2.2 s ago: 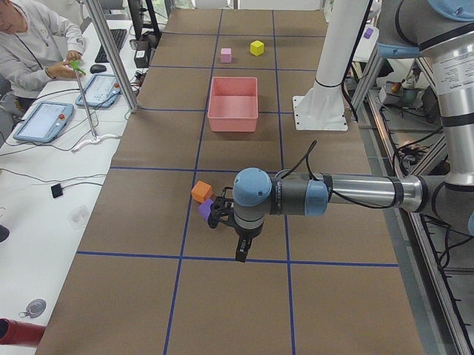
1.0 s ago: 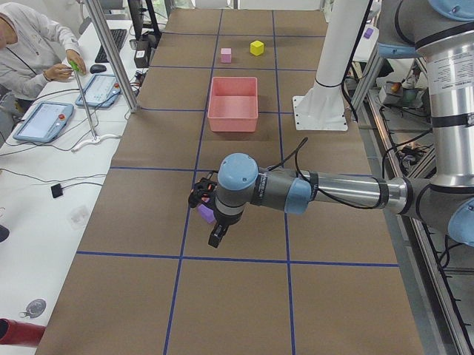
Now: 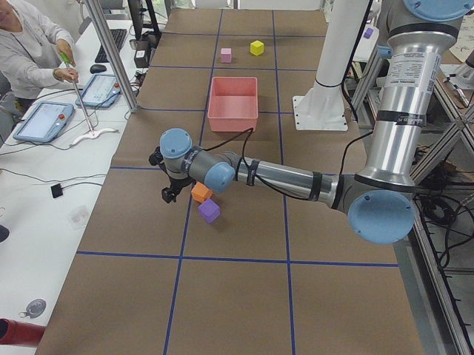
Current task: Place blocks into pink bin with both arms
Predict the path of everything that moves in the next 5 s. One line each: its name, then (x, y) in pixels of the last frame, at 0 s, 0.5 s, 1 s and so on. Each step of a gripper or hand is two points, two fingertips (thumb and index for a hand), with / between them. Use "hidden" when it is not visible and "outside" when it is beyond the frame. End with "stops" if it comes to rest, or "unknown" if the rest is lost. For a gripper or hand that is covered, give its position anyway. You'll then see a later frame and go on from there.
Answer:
purple block: (209, 211) (209, 211) (209, 211) (209, 212) (211, 210) (215, 198) (220, 185) (225, 162) (231, 128) (237, 94) (242, 100)
reacher tool with green handle: (80, 98) (79, 98) (70, 84) (60, 70) (52, 57) (53, 51) (54, 46) (55, 44) (56, 46) (57, 49) (49, 49)
hand on the left: (75, 71)/(78, 78) (73, 72)/(77, 79) (68, 64)/(71, 70) (61, 55)/(65, 61) (56, 47)/(60, 52) (54, 41)/(59, 45) (53, 35)/(59, 38) (53, 33)/(59, 36) (55, 36)/(61, 39) (56, 38)/(62, 41) (51, 38)/(57, 41)
hand on the right: (61, 53)/(71, 63) (59, 52)/(66, 60) (60, 49)/(68, 56) (62, 47)/(70, 52) (62, 43)/(71, 48) (59, 37)/(68, 42) (56, 31)/(65, 37) (54, 29)/(62, 35) (53, 32)/(59, 37) (52, 34)/(56, 38) (50, 32)/(56, 39)
robot's left gripper: (174, 201)/(193, 185) (181, 205)/(201, 193) (186, 212)/(204, 199) (193, 216)/(209, 203) (201, 215)/(216, 201) (206, 214)/(217, 204) (208, 200)/(219, 191) (215, 165)/(225, 154) (220, 122)/(227, 111) (235, 97)/(240, 88) (235, 93)/(241, 80)
robot's right gripper: outside outside (238, 0)/outside (239, 0)/outside (239, 1)/outside (239, 1)/outside (239, 1)/outside (239, 1)/outside (236, 4)/outside (234, 11)/(232, 6) (233, 18)/(231, 13)

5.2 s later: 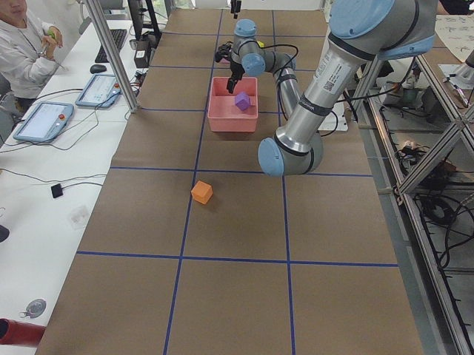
yellow block: (257, 48) (257, 48) (257, 48) (257, 48) (257, 48) (257, 48) (255, 49) (238, 50) (232, 65) (228, 82) (224, 96)
reacher tool with green handle: (46, 49) (46, 47) (47, 46) (47, 44) (46, 43) (44, 42) (39, 39) (57, 47) stops
hand on the left: (49, 38)/(56, 41) (49, 37)/(56, 41) (49, 37)/(56, 40) (49, 37)/(56, 39) (47, 36)/(54, 39) (44, 35)/(51, 38) (40, 35)/(46, 36) (51, 37)/(57, 40) (54, 35)/(60, 39) (57, 34)/(63, 38) (58, 31)/(64, 36)
hand on the right: (49, 32)/(56, 39) (51, 34)/(58, 40) (54, 36)/(60, 41) (55, 37)/(61, 42) (55, 37)/(61, 43) (53, 37)/(59, 43) (50, 36)/(54, 43) (50, 35)/(56, 42) (50, 28)/(57, 32) (50, 21)/(57, 21) (49, 14)/(55, 11)
robot's left gripper: (231, 94)/(239, 82) (203, 126)/(218, 114) (191, 160)/(209, 148) (191, 166)/(209, 153) (191, 166)/(209, 153) (191, 165)/(209, 153) (191, 165)/(209, 153) (191, 166)/(208, 153) (192, 168)/(208, 154) (184, 174)/(200, 160) (182, 178)/(197, 163)
robot's right gripper: (234, 20)/(231, 15) (244, 29)/(239, 23) (254, 37)/(247, 31) (259, 42)/(251, 36) (260, 47)/(252, 42) (259, 51)/(252, 45) (256, 52)/(251, 48) (237, 53)/(235, 49) (225, 55)/(225, 51) (224, 74)/(225, 69) (224, 74)/(227, 66)

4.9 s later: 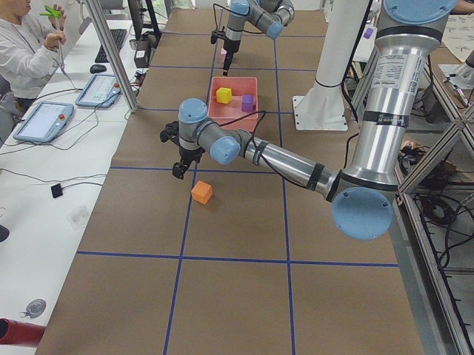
orange block: (201, 192) (201, 192) (201, 192) (202, 193) (204, 187) (207, 156) (210, 125) (215, 111) (222, 113) (229, 115) (233, 116)
reacher tool with green handle: (61, 49) (57, 38) (61, 39) (58, 39) (54, 40) (52, 42) (50, 45) (48, 46) (45, 44) (43, 42) (45, 46)
hand on the left: (58, 33)/(64, 38) (55, 26)/(61, 31) (57, 28)/(63, 32) (54, 33)/(60, 36) (52, 37)/(57, 40) (52, 39)/(57, 41) (51, 40)/(57, 43) (50, 40)/(56, 43) (47, 38)/(53, 41) (45, 36)/(51, 39) (47, 39)/(53, 42)
hand on the right: (50, 16)/(57, 12) (46, 10)/(48, 6) (43, 10)/(44, 6) (45, 20)/(47, 18) (48, 29)/(52, 30) (49, 28)/(54, 31) (50, 26)/(56, 31) (50, 26)/(57, 32) (50, 28)/(57, 34) (50, 31)/(56, 37) (52, 35)/(58, 41)
robot's left gripper: (182, 178)/(197, 163) (188, 178)/(203, 164) (191, 188)/(205, 174) (192, 193)/(204, 178) (194, 198)/(206, 184) (197, 192)/(206, 182) (199, 150)/(207, 141) (218, 99)/(222, 89) (225, 94)/(230, 81) (212, 120)/(223, 108) (189, 149)/(205, 138)
robot's right gripper: (224, 76)/(227, 67) (218, 63)/(219, 55) (214, 48)/(214, 40) (216, 44)/(215, 36) (216, 44)/(215, 36) (217, 44)/(215, 36) (216, 34)/(213, 26) (220, 28)/(216, 21) (224, 31)/(220, 24) (229, 35)/(227, 28) (229, 48)/(228, 41)

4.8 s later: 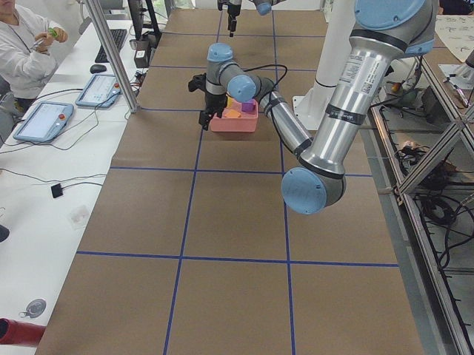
pink block: hidden (226, 55) (226, 55) (227, 55) (226, 55) (219, 52) (216, 53) (218, 60) (223, 77) (228, 96) (230, 106)
reacher tool with green handle: (41, 41) (49, 52) (58, 66) (70, 83) (79, 87) (83, 88) (85, 91) (87, 94) stops
hand on the left: (44, 35)/(50, 38) (50, 44)/(56, 48) (58, 57)/(64, 62) (68, 72)/(74, 79) (72, 75)/(79, 83) (72, 72)/(79, 83) (67, 62)/(73, 73) (61, 46)/(64, 54) (51, 36)/(51, 43) (41, 26)/(38, 32) (35, 20)/(30, 22)
hand on the right: (50, 32)/(56, 38) (53, 38)/(60, 45) (57, 45)/(64, 53) (60, 51)/(67, 60) (62, 55)/(69, 65) (62, 58)/(70, 68) stops
robot's left gripper: (198, 139)/(213, 128) (187, 151)/(203, 141) (187, 151)/(203, 141) (187, 151)/(203, 141) (188, 151)/(203, 141) (187, 152)/(203, 141) (187, 168)/(200, 155) (181, 180)/(195, 163) (180, 182)/(194, 166) (180, 183)/(194, 166) (177, 192)/(190, 174)
robot's right gripper: (230, 42)/(229, 35) (227, 51)/(226, 44) (225, 55)/(224, 48) (225, 59)/(224, 51) (224, 59)/(223, 54) (215, 55)/(215, 50) (210, 50)/(212, 46) (214, 61)/(216, 56) (218, 74)/(222, 68) (216, 73)/(220, 64) (211, 51)/(212, 42)

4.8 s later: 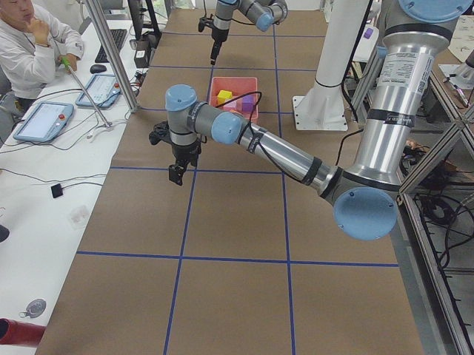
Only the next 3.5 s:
hand on the left: (36, 21)/(31, 26) (34, 18)/(29, 18) (32, 15)/(27, 10) (32, 15)/(27, 10) (32, 15)/(27, 10) (36, 17)/(32, 15) (39, 19)/(35, 18) (39, 19)/(35, 19)
robot's left gripper: (179, 185)/(193, 167) (178, 206)/(191, 187) (199, 242)/(211, 219) (215, 261)/(225, 237) (224, 267)/(232, 241) (222, 266)/(229, 240) (221, 265)/(229, 239) (220, 264)/(227, 238)
robot's right gripper: (212, 64)/(215, 55) (211, 38)/(210, 29) (220, 19)/(217, 11) (233, 11)/(231, 3) (238, 9)/(236, 1) stops

